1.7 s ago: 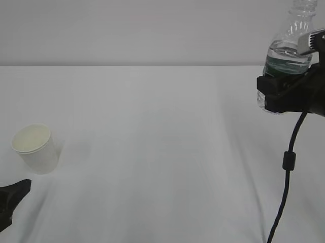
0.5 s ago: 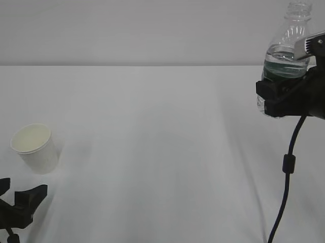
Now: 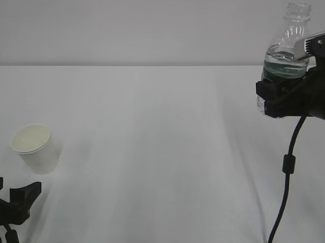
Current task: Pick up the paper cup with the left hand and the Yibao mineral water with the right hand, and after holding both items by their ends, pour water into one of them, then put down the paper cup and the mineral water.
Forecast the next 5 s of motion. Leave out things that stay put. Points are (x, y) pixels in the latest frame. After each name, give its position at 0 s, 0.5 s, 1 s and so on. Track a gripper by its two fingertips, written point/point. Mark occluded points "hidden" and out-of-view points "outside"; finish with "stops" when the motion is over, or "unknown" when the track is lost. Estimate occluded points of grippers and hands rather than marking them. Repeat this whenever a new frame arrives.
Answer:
white paper cup: (36, 148) (36, 148) (36, 148) (36, 148) (38, 147) (40, 146) (39, 146) (37, 145) (36, 144) (34, 143) (32, 142)
robot's left gripper: (5, 184)/(36, 187) (15, 177)/(44, 180) (24, 172)/(52, 175) (25, 175)/(53, 178) (29, 165)/(56, 167) (33, 166)/(60, 167) (33, 166)/(59, 167) (30, 165)/(56, 166) (26, 155)/(53, 155) (27, 150)/(53, 150) (28, 145)/(54, 144)

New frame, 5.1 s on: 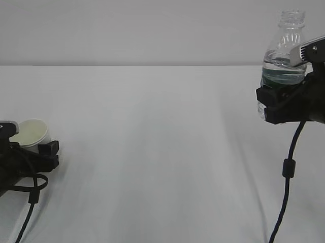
white paper cup: (32, 142) (32, 141) (37, 135) (46, 124) (58, 118) (63, 114) (75, 104) (111, 81) (139, 94) (158, 93) (167, 97)
clear water bottle with green label: (281, 70) (281, 70) (281, 70) (281, 70) (281, 70) (283, 65) (284, 59) (280, 50) (272, 36) (266, 33) (259, 40)
robot's left gripper: (29, 146)/(55, 145) (29, 146)/(53, 146) (35, 146)/(57, 146) (48, 127)/(68, 130) (60, 119)/(79, 124) (71, 117)/(88, 125) (79, 105)/(95, 115) (121, 82)/(137, 98) (149, 94)/(165, 115) (167, 87)/(184, 109) (174, 98)/(190, 120)
robot's right gripper: (261, 93)/(281, 85) (261, 93)/(281, 85) (261, 93)/(281, 85) (261, 93)/(281, 85) (261, 93)/(281, 85) (260, 93)/(279, 85) (261, 83)/(281, 74) (255, 77)/(274, 67) (247, 67)/(265, 55) (241, 66)/(257, 51) (238, 76)/(252, 58)

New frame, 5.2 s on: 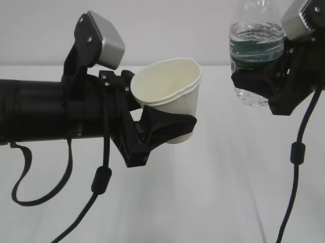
white paper cup: (168, 99) (168, 105) (167, 109) (168, 107) (170, 104) (172, 101) (174, 99) (178, 106) (186, 111) (193, 105) (193, 106)
clear water bottle with green label: (256, 44) (252, 28) (245, 30) (246, 30) (245, 30) (245, 30) (245, 30) (245, 30) (245, 31) (245, 32) (244, 35)
robot's left gripper: (174, 100)/(190, 122) (173, 105)/(189, 127) (172, 109)/(187, 131) (172, 111)/(187, 134) (178, 97)/(193, 119) (178, 99)/(192, 121) (178, 99)/(193, 122) (183, 102)/(197, 127) (193, 109)/(206, 134) (198, 104)/(210, 129) (198, 106)/(210, 130)
robot's right gripper: (237, 80)/(250, 62) (228, 64)/(242, 46) (224, 66)/(236, 47) (229, 64)/(241, 42) (232, 63)/(243, 39) (233, 63)/(243, 38) (234, 63)/(243, 37) (237, 61)/(246, 34) stops

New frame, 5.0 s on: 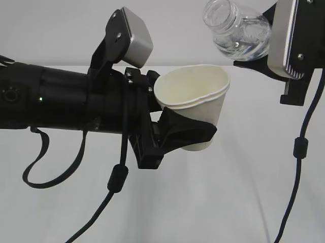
white paper cup: (192, 106) (192, 113) (192, 116) (194, 118) (196, 121) (196, 122) (196, 122) (195, 120) (196, 117) (196, 117) (195, 120)
clear water bottle with green label: (244, 35) (245, 39) (245, 43) (246, 46) (247, 49) (248, 49) (248, 43) (248, 39) stops
robot's left gripper: (197, 107)/(210, 130) (196, 114)/(209, 137) (196, 117)/(208, 141) (198, 119)/(210, 144) (202, 122)/(213, 148) (202, 123)/(213, 150) (200, 123)/(211, 149) (201, 119)/(212, 144) (202, 116)/(213, 141) (202, 116)/(213, 142) (200, 120)/(211, 145)
robot's right gripper: (239, 62)/(243, 32) (241, 62)/(243, 32) (243, 61)/(243, 31) (246, 59)/(245, 30) (247, 59)/(244, 30) (248, 51)/(244, 21) (247, 46)/(244, 16) stops

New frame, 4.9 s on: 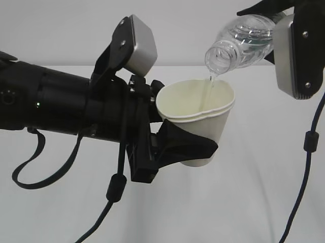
white paper cup: (196, 120) (194, 120) (195, 123) (195, 125) (195, 126) stops
clear water bottle with green label: (249, 39) (248, 41) (248, 41) (248, 41) (248, 37) (247, 34) stops
robot's left gripper: (201, 120)/(212, 146) (199, 120)/(210, 145) (198, 123)/(208, 149) (200, 125)/(210, 151) (200, 126)/(210, 151) (200, 126)/(210, 152) stops
robot's right gripper: (247, 45)/(243, 16) (246, 47)/(241, 17) (245, 47)/(241, 18) (245, 47)/(240, 18) (245, 47)/(240, 17) (245, 38)/(241, 8) stops

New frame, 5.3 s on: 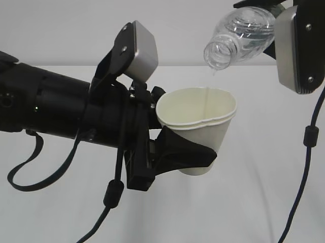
clear water bottle with green label: (247, 32) (247, 32) (247, 32) (247, 32) (247, 31) (247, 28) (247, 28) (247, 28) (247, 28) (247, 26) (247, 25)

